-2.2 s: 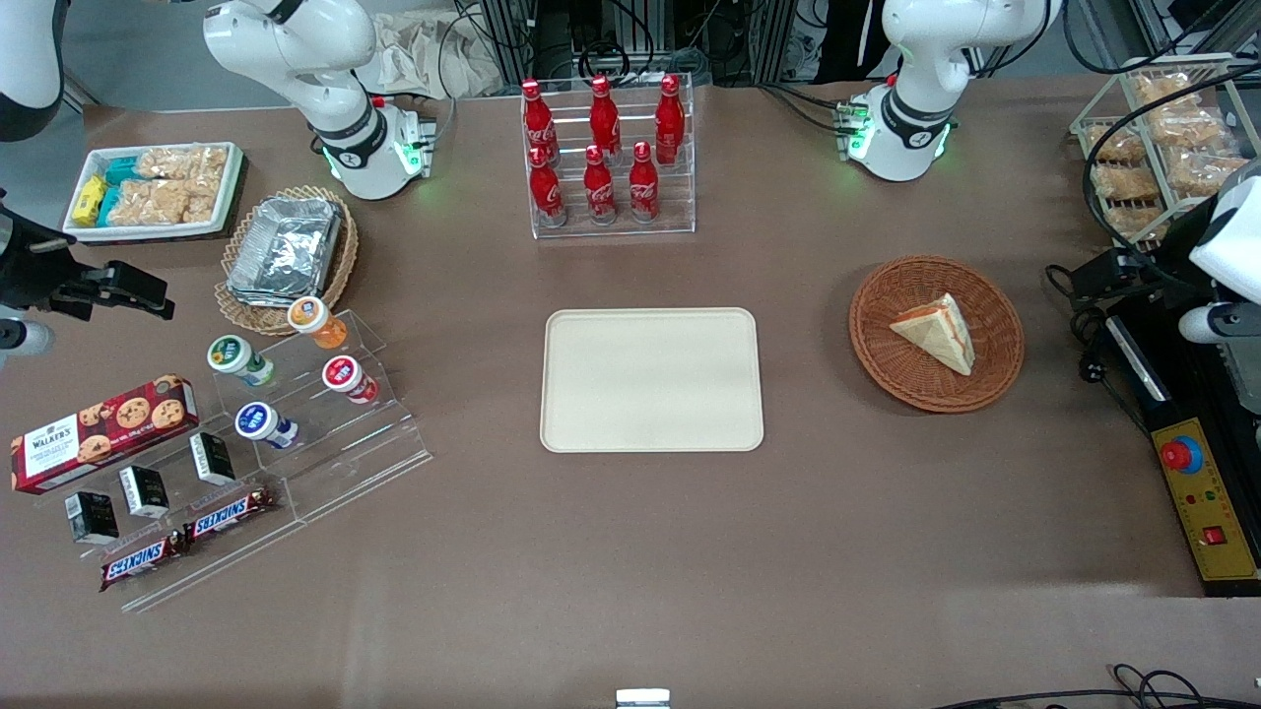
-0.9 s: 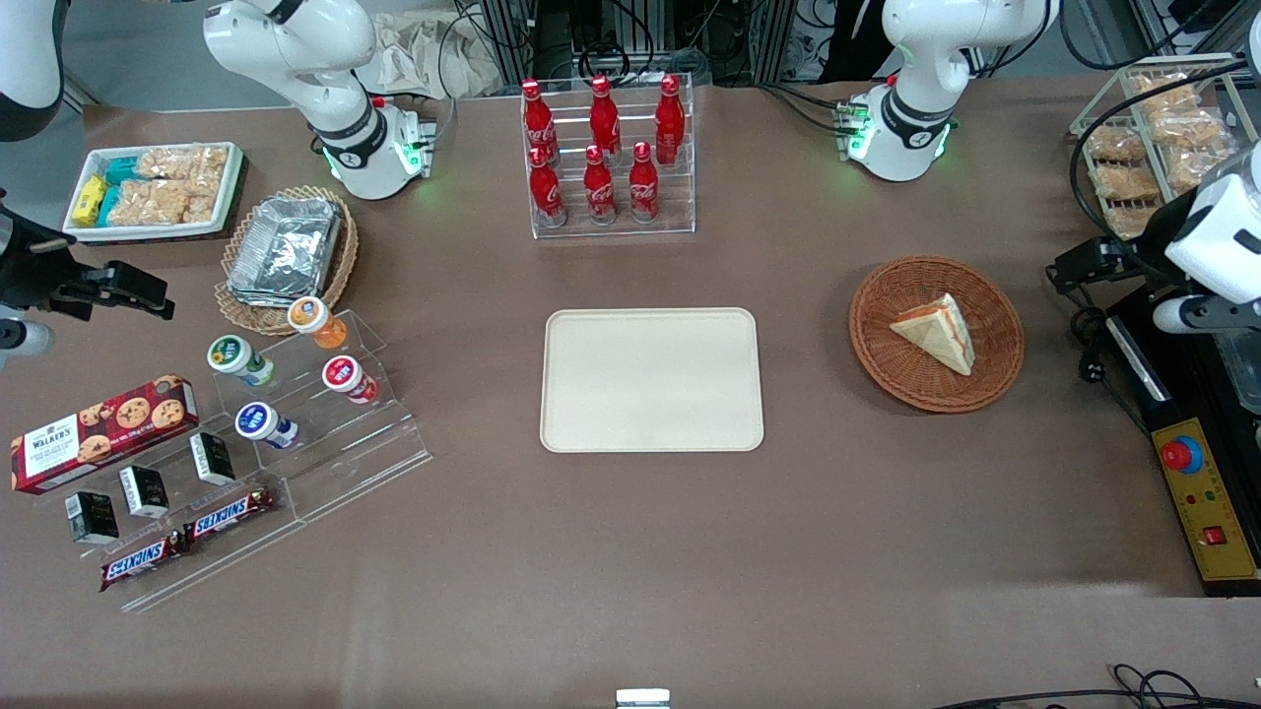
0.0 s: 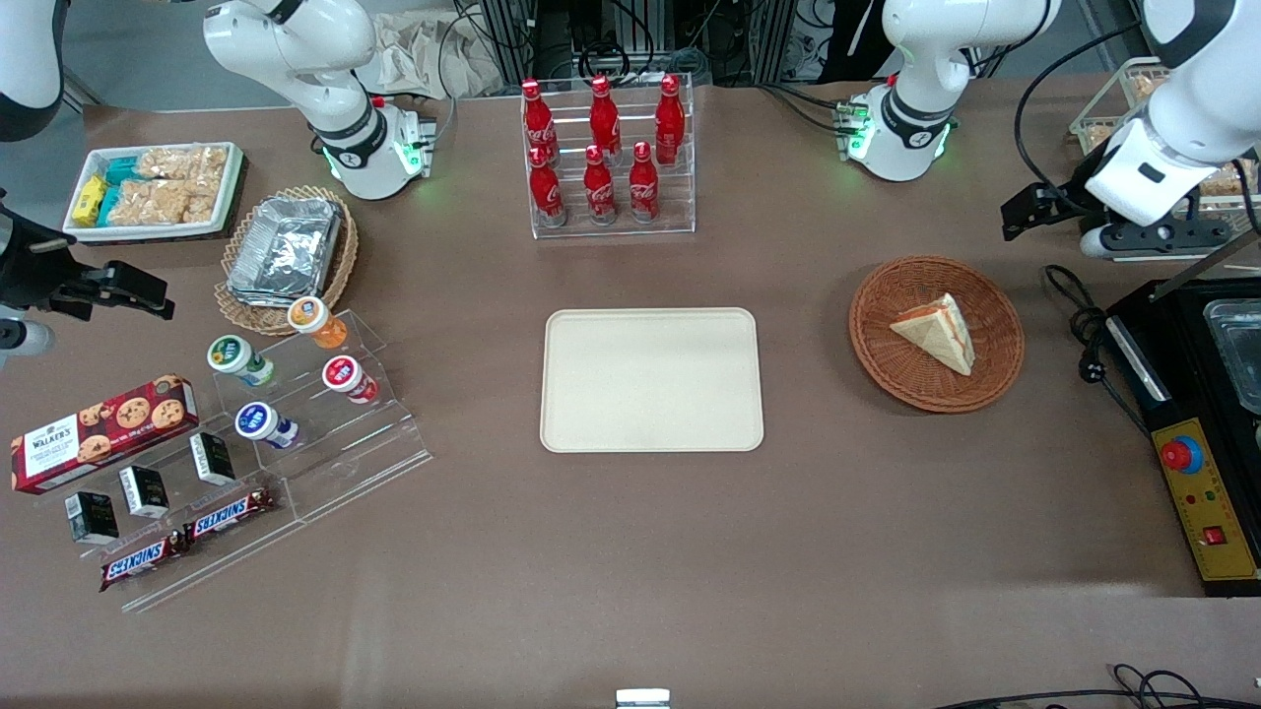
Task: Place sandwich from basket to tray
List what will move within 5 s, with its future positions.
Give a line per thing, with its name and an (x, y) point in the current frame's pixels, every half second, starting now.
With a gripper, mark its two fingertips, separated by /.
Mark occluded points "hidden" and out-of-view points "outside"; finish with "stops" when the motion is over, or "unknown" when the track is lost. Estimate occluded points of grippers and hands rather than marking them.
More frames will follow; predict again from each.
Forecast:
triangular sandwich: (938, 333) (938, 333) (938, 333) (938, 333) (938, 333) (938, 333) (938, 333) (938, 333) (947, 329) (986, 322) (997, 321)
gripper: (1009, 235)/(1078, 231) (1014, 241)/(1070, 230) (1010, 256)/(1052, 239) (985, 289)/(1011, 265) (944, 323)/(965, 286) (931, 331)/(952, 293) (919, 337)/(940, 299) (919, 335)/(932, 309) (928, 326)/(935, 314) (962, 308)/(972, 296) (1028, 299)/(1039, 286)

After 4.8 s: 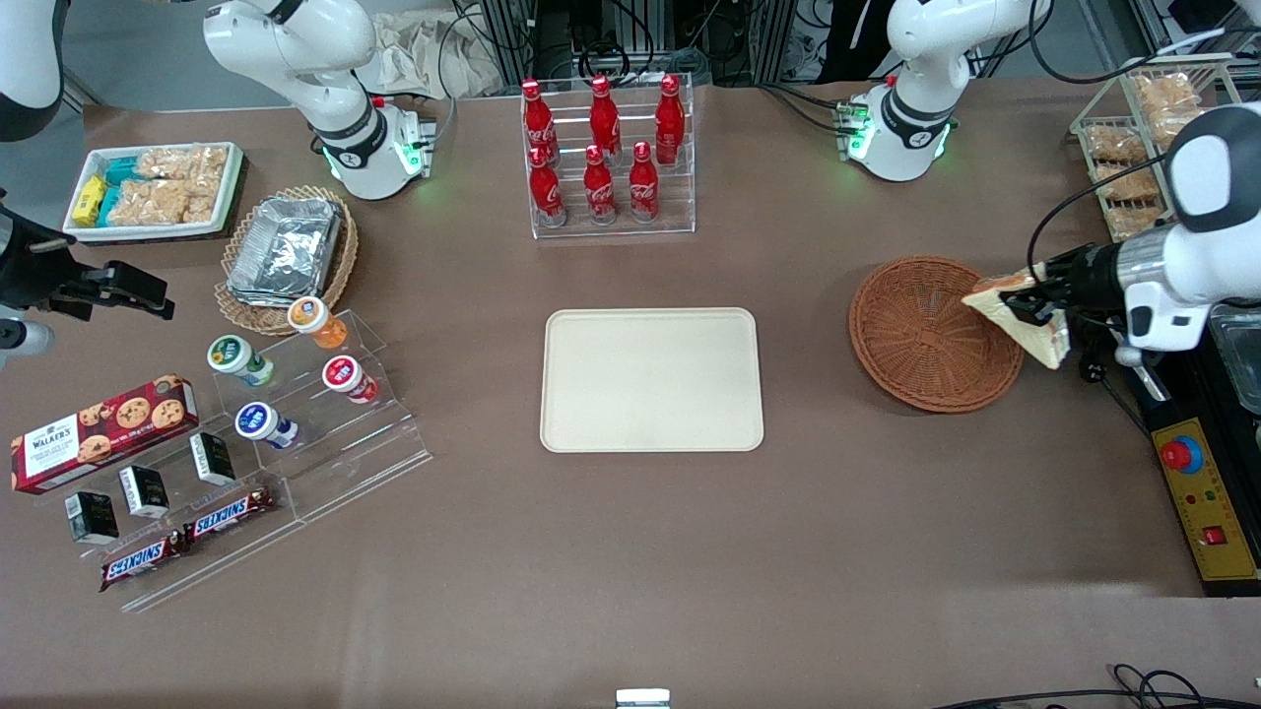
triangular sandwich: (1023, 317) (962, 326) (901, 334) (855, 341) hidden hidden hidden hidden hidden hidden (739, 382)
gripper: (1002, 301)/(1013, 289) (1032, 300)/(1045, 288) (914, 300)/(931, 292) (821, 322)/(840, 317) (763, 340)/(780, 338) (742, 353)/(758, 352) (742, 362)/(758, 361) (731, 359)/(749, 358) (723, 363)/(764, 361) (735, 362)/(791, 354) (819, 340)/(883, 335)

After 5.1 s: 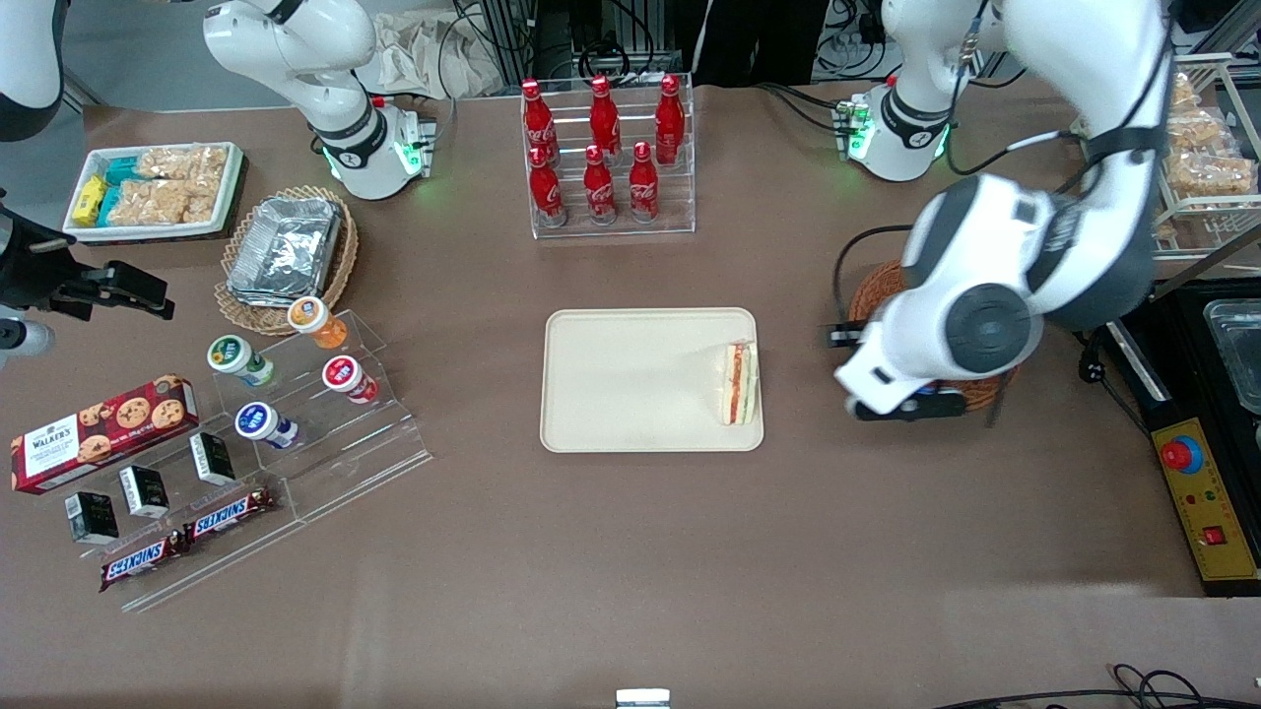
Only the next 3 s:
gripper: (840, 337)/(906, 332) (953, 340)/(1026, 338) (1031, 361)/(1109, 357) (1109, 346)/(1194, 345) (1108, 328)/(1194, 328) stops

